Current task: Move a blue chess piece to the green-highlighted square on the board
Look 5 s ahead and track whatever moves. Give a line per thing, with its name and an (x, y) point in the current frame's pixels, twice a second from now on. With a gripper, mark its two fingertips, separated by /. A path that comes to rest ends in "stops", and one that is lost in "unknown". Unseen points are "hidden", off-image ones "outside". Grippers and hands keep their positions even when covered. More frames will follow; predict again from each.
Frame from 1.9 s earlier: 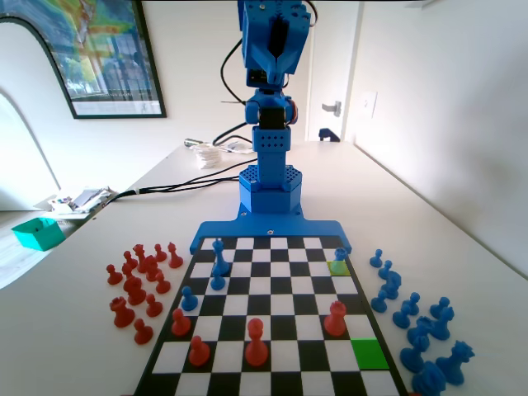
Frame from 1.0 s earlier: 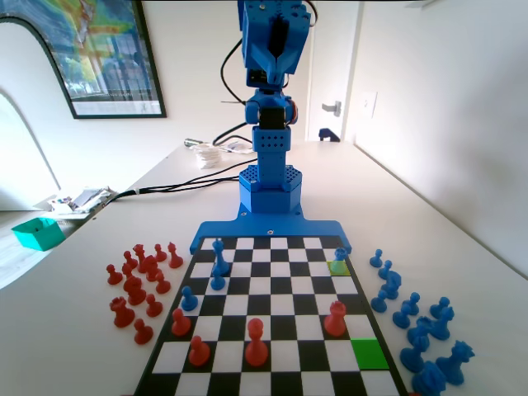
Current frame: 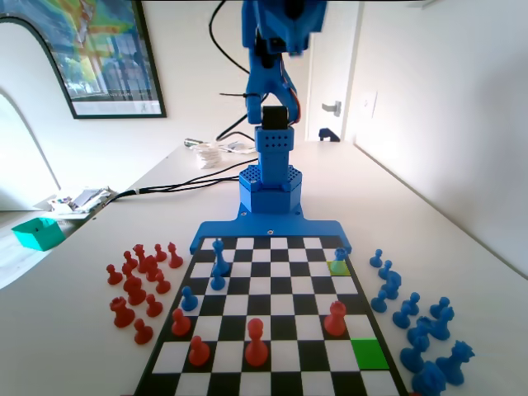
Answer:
blue rook chess piece: (339, 262) (339, 262) (339, 262) (339, 262) (339, 262) (339, 262) (339, 262) (343, 263) (360, 271) (373, 284) (368, 313)
gripper: (300, 93)/(300, 93) (328, 171)/(328, 171) (344, 224)/(346, 231) (342, 250)/(346, 261) (334, 259)/(339, 270) (339, 266)/(343, 278) (340, 270)/(345, 282) (337, 269)/(341, 277) (348, 273)/(350, 276) (371, 296)/(373, 302) (375, 335)/(377, 342)

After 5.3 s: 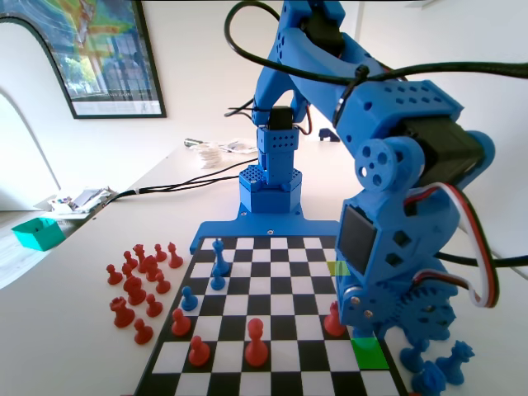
blue rook chess piece: (365, 331) (372, 342) (372, 347) stops
gripper: (367, 339)/(369, 346) (375, 350)/(376, 357) (377, 354)/(383, 385) (391, 328)/(400, 356) (391, 252)/(395, 258) (350, 156)/(350, 156) (296, 117)/(296, 117) (276, 135)/(276, 135) (275, 117)/(275, 117) stops

